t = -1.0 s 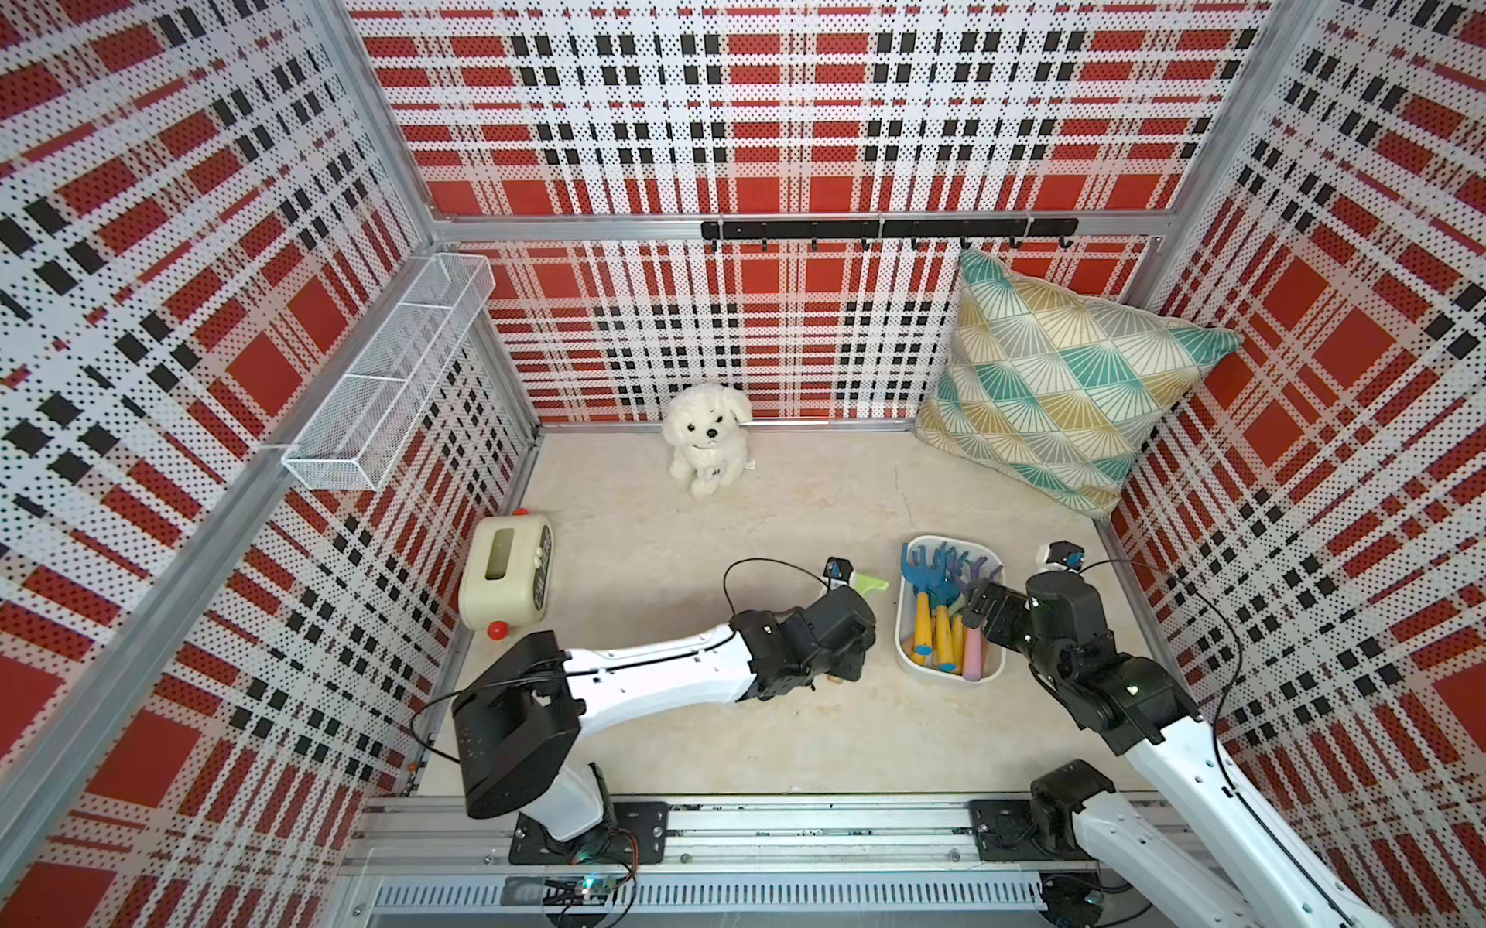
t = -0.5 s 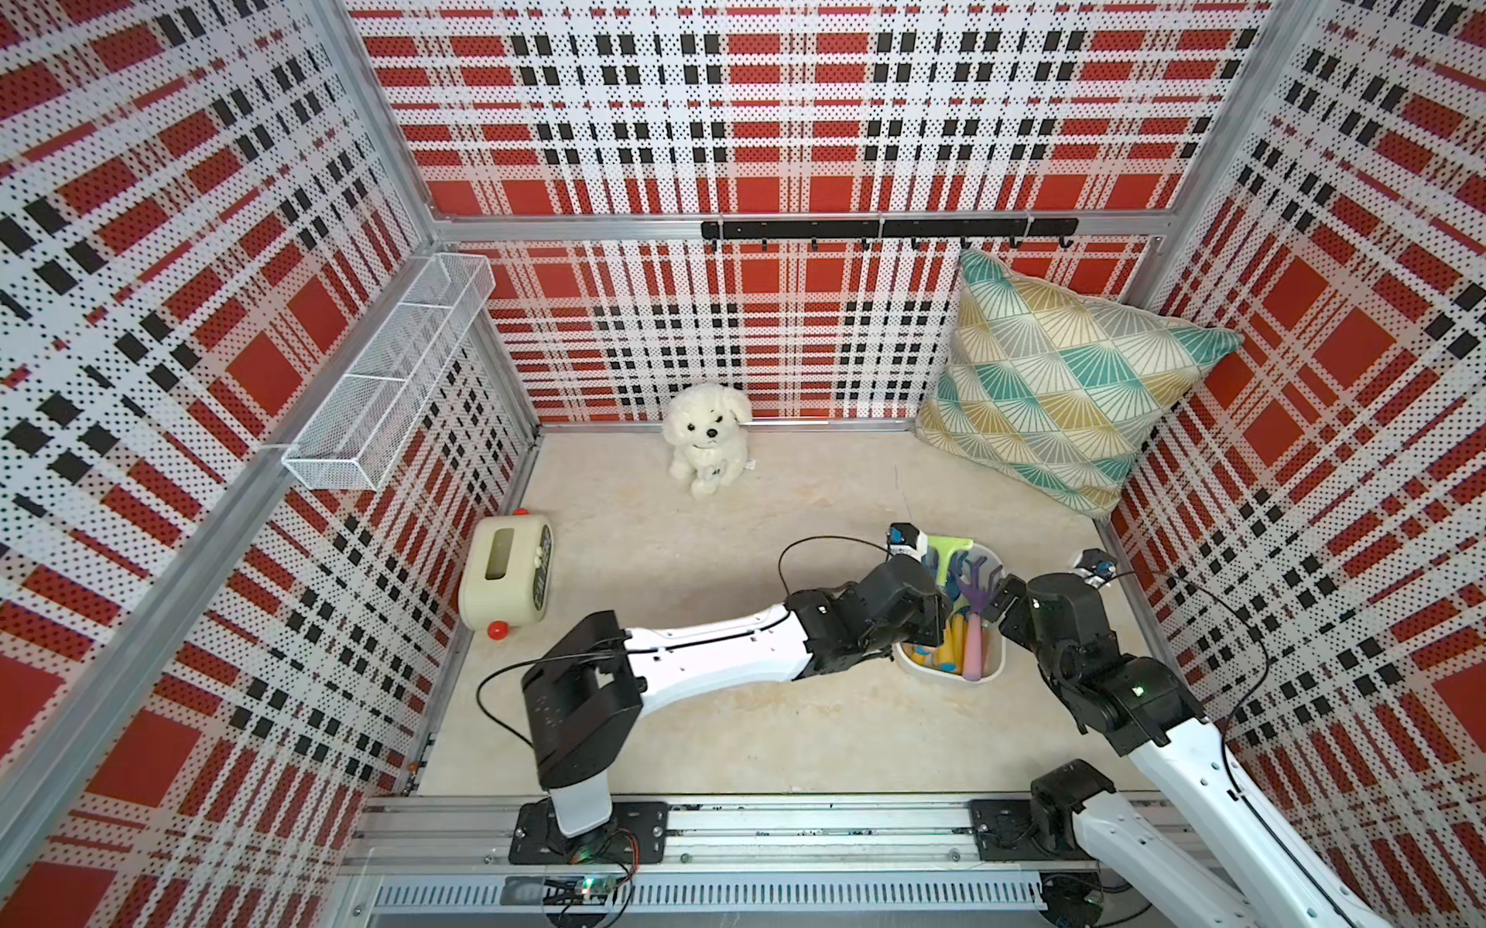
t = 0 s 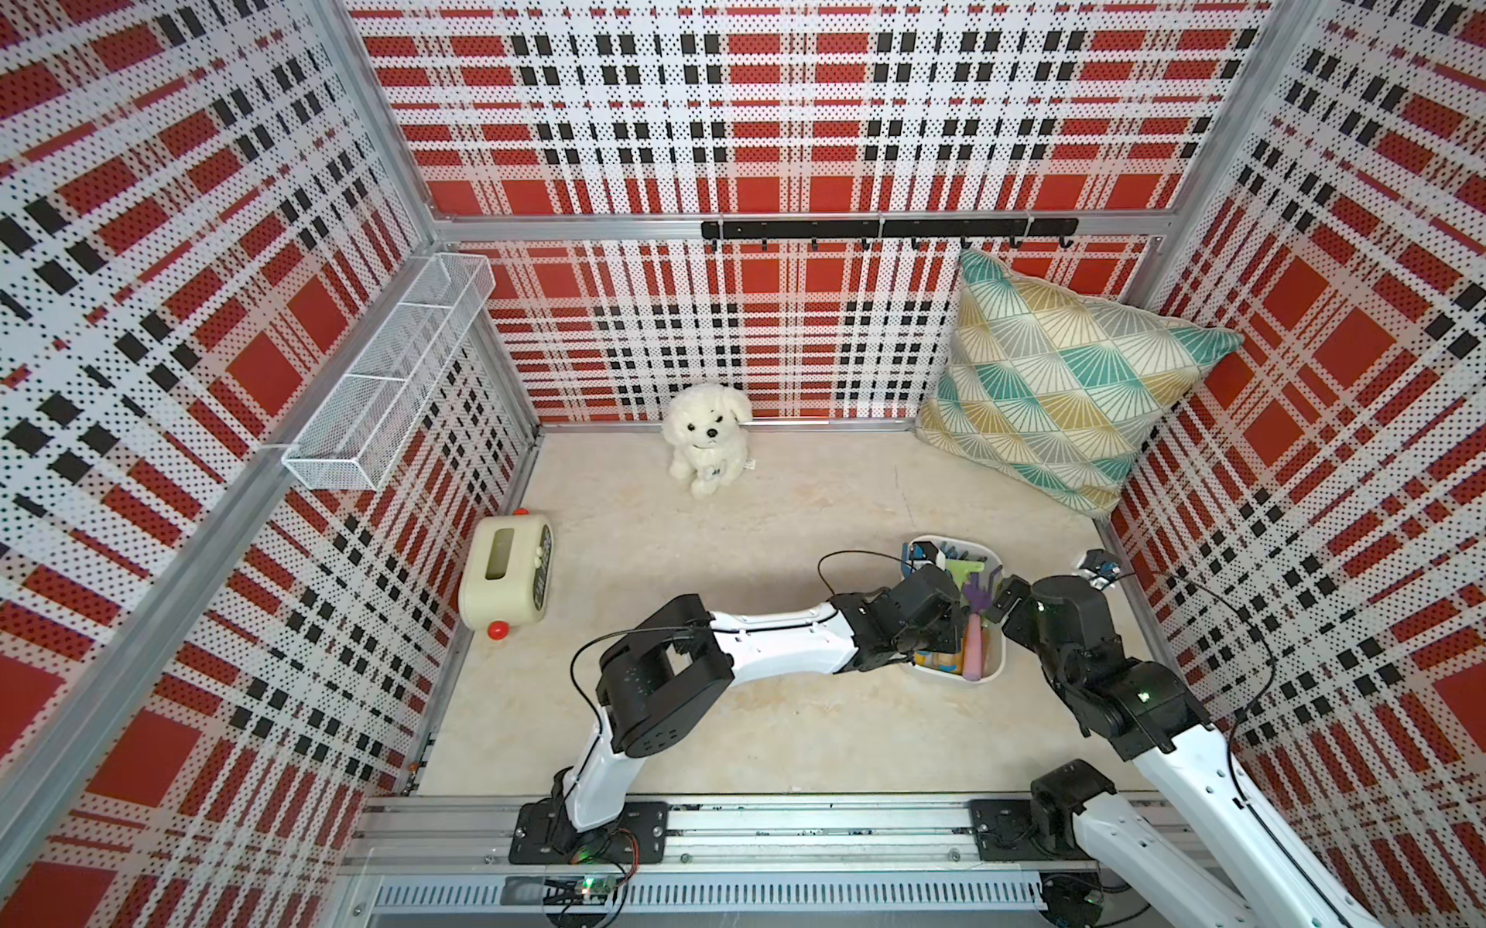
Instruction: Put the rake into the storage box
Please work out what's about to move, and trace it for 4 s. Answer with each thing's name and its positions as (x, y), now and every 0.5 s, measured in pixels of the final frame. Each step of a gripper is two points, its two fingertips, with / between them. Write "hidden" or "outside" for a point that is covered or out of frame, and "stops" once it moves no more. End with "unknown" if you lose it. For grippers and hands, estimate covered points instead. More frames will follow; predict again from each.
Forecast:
robot's left gripper: (950, 623)/(964, 624) (944, 607)/(979, 609) (840, 556)/(896, 551) (664, 527)/(718, 510) (536, 579)/(590, 549) (527, 582)/(580, 553) (553, 570)/(613, 554) (577, 559)/(637, 553) (581, 538)/(640, 534)
robot's right gripper: (1004, 583)/(1066, 618) (982, 581)/(1044, 606) (959, 571)/(1016, 582) (951, 540)/(1015, 533) (1018, 547)/(1085, 561) (1006, 547)/(1068, 560) (998, 546)/(1061, 555) (967, 537)/(1027, 537) (971, 531)/(1031, 533)

